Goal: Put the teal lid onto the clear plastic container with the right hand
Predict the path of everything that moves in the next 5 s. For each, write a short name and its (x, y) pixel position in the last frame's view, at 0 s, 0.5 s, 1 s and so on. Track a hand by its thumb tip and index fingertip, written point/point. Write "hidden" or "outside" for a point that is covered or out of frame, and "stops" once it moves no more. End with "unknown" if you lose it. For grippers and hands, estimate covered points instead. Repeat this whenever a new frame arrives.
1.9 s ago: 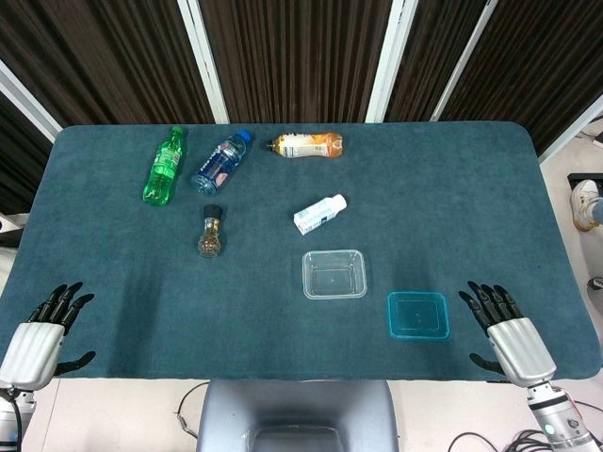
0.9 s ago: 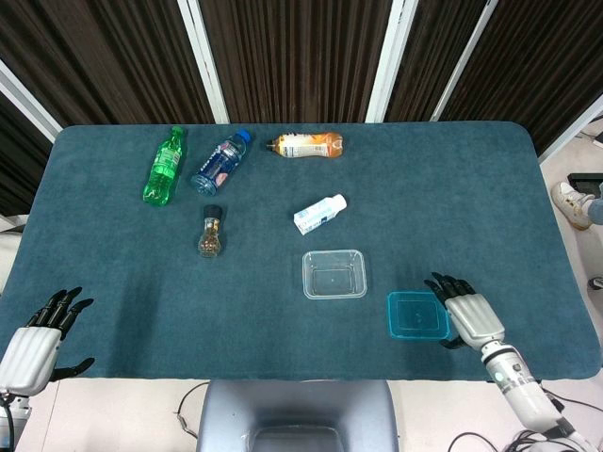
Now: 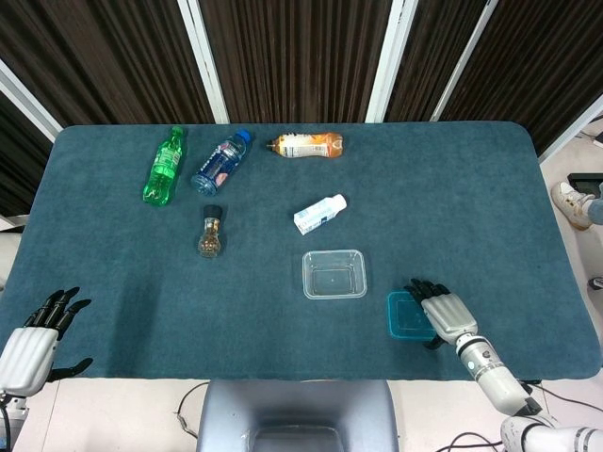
teal plastic lid: (418, 315) (417, 316) (414, 311) (410, 303) (377, 288) (344, 278) (333, 275) stops
right robot hand: (425, 345)/(404, 287) (421, 344)/(403, 287) (419, 339)/(405, 284) (413, 333)/(399, 276) (383, 317)/(365, 260) (351, 304)/(330, 250) (340, 301)/(319, 249) (336, 301)/(316, 250) (338, 302)/(321, 260) (340, 301)/(322, 259) (341, 301)/(321, 249)

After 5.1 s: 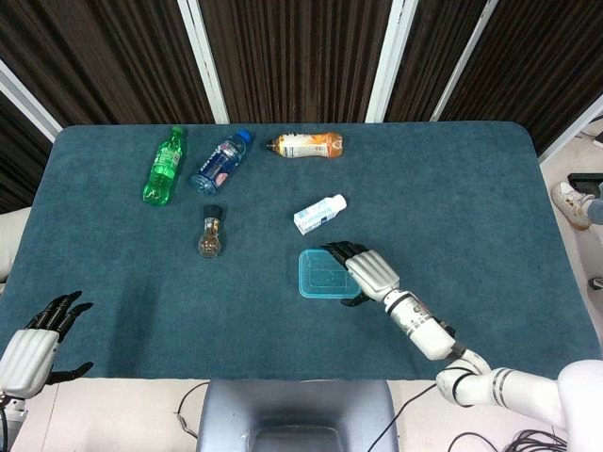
right robot hand: (341, 301)/(321, 247) (349, 303)/(327, 249) (341, 291)/(328, 263) (336, 282)/(323, 256) (336, 286)/(323, 259) (335, 282)/(323, 262) (336, 278)/(325, 264) (332, 284)/(318, 257) (315, 293)/(299, 266) (314, 301)/(297, 276) (316, 309)/(299, 283)

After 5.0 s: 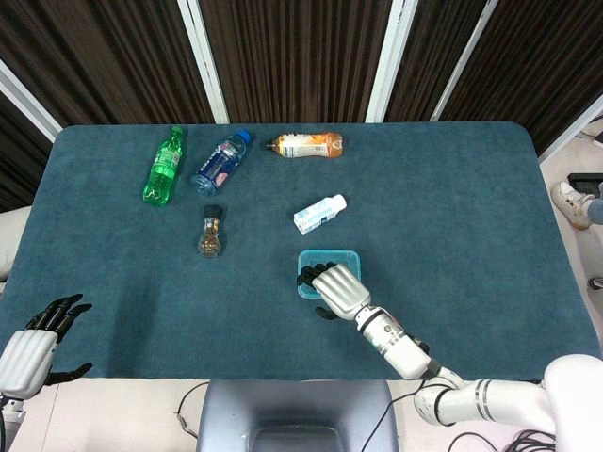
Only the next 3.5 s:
right robot hand: (316, 309)/(299, 283) (318, 315)/(301, 290) (314, 321)/(296, 297) (315, 321)/(297, 296) (317, 318)/(300, 294) (319, 317)/(302, 292) (322, 313)/(304, 287) (369, 309)/(348, 265)

